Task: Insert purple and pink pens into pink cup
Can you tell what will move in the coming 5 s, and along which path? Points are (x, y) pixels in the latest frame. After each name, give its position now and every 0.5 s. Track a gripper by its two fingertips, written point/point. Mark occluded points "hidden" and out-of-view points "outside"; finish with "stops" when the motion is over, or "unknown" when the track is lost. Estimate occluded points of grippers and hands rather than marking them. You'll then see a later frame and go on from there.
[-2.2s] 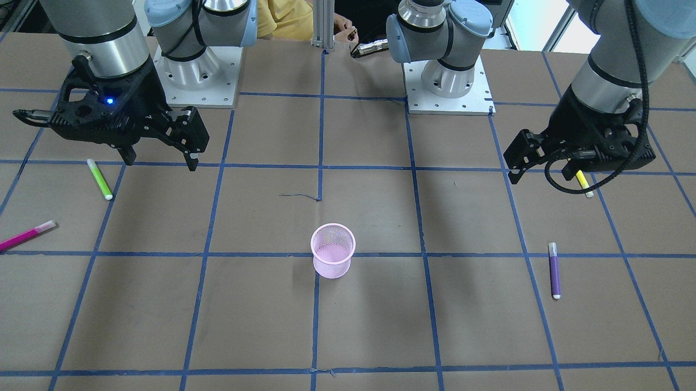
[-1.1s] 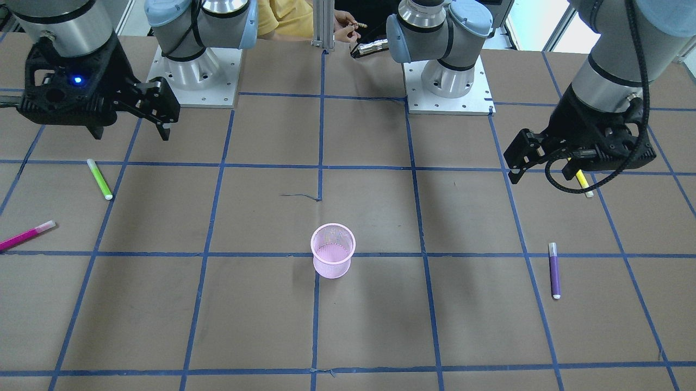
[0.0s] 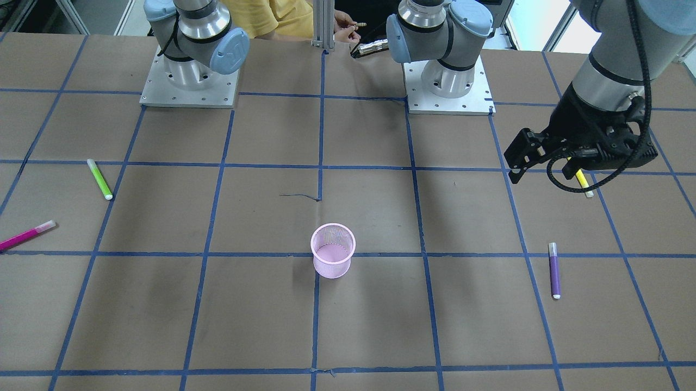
pink pen: (26, 237) (26, 237) (26, 237) (26, 237) (26, 237) (26, 233) (27, 224) (66, 219) (153, 221) (241, 224) (297, 228)
robot's left gripper: (562, 177)/(513, 181) (561, 178)/(512, 182) (560, 178)/(512, 182) (552, 176)/(504, 180) (529, 165)/(477, 169) (510, 158)/(458, 160) (544, 177)/(493, 177) (587, 231)/(539, 225) (585, 268)/(541, 256) (584, 284)/(543, 273) (577, 288)/(539, 280)
robot's right gripper: outside outside (5, 223)/(7, 251) (15, 225)/(18, 248) (20, 227)/(22, 246) (21, 235)/(22, 240) (5, 227)/(4, 233) (55, 216)/(54, 223) (183, 205)/(183, 212) (269, 221)/(269, 227) (299, 227)/(301, 232)

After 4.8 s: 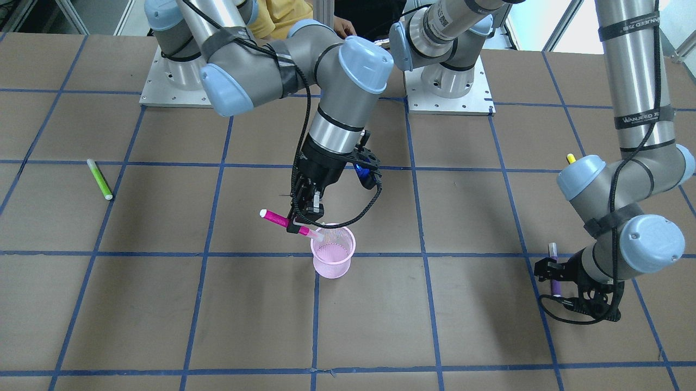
pink pen: (291, 225) (304, 233) (317, 241) (329, 249) stops
purple pen: (555, 270) (555, 271) (555, 272) (555, 273) (513, 268) (471, 263) (429, 257) (403, 254) (378, 250) (352, 247) (352, 248)
robot's left gripper: (581, 288)/(540, 278) (570, 287)/(543, 282) (560, 285)/(546, 282) (557, 286)/(550, 285) (559, 283)/(551, 282) (506, 278)/(498, 276) (438, 269)/(429, 268) (375, 248)/(366, 247) (363, 250)/(354, 249) (358, 255)/(350, 255) (361, 256)/(353, 256)
robot's right gripper: (291, 225)/(291, 231) (311, 228)/(314, 233) (315, 227)/(320, 238) (307, 216)/(318, 246) (253, 215)/(250, 253) (190, 199)/(158, 239) (186, 172)/(129, 197) (215, 165)/(154, 174) (220, 160)/(162, 163) stops

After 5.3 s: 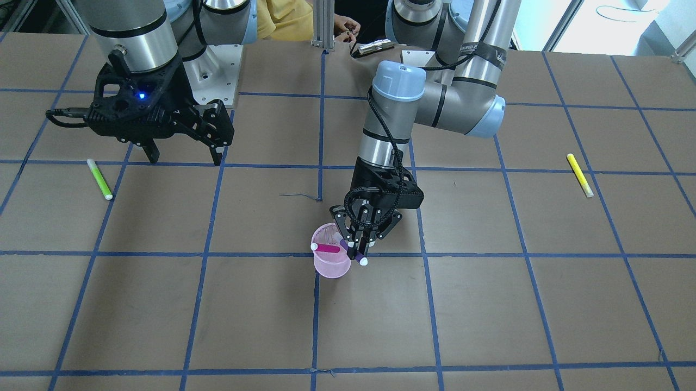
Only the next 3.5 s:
robot's left gripper: (359, 258)/(351, 258) (352, 259)/(344, 259) (356, 259)/(340, 259) (374, 255)/(333, 256) (422, 255)/(380, 258) (495, 206)/(447, 206) (516, 160)/(463, 157) (517, 165)/(461, 159)

